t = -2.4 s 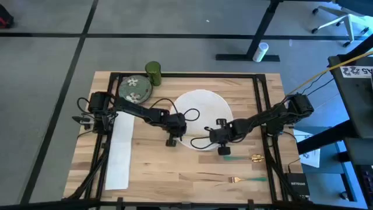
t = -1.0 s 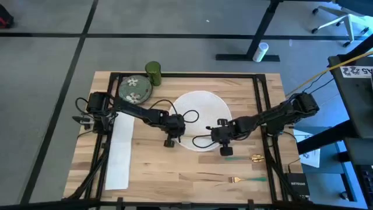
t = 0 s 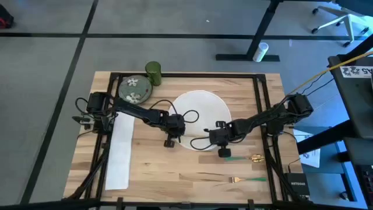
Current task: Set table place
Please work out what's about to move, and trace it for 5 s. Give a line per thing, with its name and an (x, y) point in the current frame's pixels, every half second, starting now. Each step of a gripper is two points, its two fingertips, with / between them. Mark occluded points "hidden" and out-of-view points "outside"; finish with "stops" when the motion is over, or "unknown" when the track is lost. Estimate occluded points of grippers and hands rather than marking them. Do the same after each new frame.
round white placemat: (199, 120) (199, 120) (195, 121) (194, 123) (194, 123) (195, 124) (195, 128) (195, 131) (194, 129) (197, 127) (203, 124)
gold knife: (200, 137) (200, 136) (201, 136) (203, 136) (204, 136) (205, 137) (207, 138) (210, 138) (210, 135) (214, 133) (221, 131)
left gripper: (180, 142)/(177, 140) (180, 142)/(177, 140) (179, 149)/(176, 146) (179, 152)/(177, 149) (178, 140)/(175, 137) (176, 135)/(174, 131) (175, 142)/(173, 138) (174, 150)/(174, 146) (177, 151)/(178, 147) (181, 146)/(183, 143) (182, 139)/(182, 135)

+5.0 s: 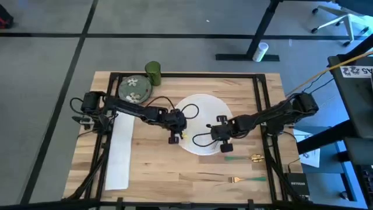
round white placemat: (203, 124) (203, 124) (201, 126) (198, 127) (195, 129) (198, 133) stops
left gripper: (182, 139)/(182, 135) (179, 141)/(179, 137) (176, 141)/(177, 136) (177, 136)/(177, 132) (178, 132)/(178, 128) (178, 139)/(179, 135) (178, 141)/(179, 137) (178, 140)/(179, 136) (179, 135)/(180, 132) (183, 133)/(183, 129) (184, 134)/(185, 130)
right gripper: (206, 125)/(212, 139) (208, 126)/(214, 139) (209, 125)/(214, 138) (210, 122)/(215, 135) (212, 118)/(216, 132) stops

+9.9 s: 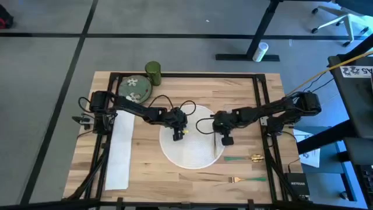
left gripper: (184, 135)/(184, 131) (186, 138)/(188, 135) (186, 143)/(188, 140) stops
right gripper: (211, 116)/(214, 130) (211, 126)/(216, 140) (211, 128)/(216, 142) stops

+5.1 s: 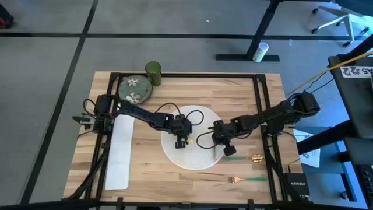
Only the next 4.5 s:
gold spoon with green handle: (244, 158) (244, 158) (244, 158) (244, 158) (244, 158) (244, 157) (242, 153) (234, 143) (230, 139) (227, 136)
left gripper: (188, 144)/(189, 141) (187, 144)/(188, 140) (187, 143)/(188, 140) (185, 142)/(186, 138) (185, 142)/(186, 138) (185, 142)/(186, 138) (185, 142)/(186, 138) (184, 142)/(185, 138) (182, 141)/(183, 137) (179, 140)/(180, 137)
right gripper: (208, 128)/(214, 142) (214, 136)/(221, 149) (220, 144)/(227, 157) (223, 149)/(231, 160) (225, 150)/(233, 160) (226, 150)/(232, 157) (225, 148)/(231, 154) (220, 139)/(226, 144) (220, 133)/(225, 138) (219, 127)/(223, 131)

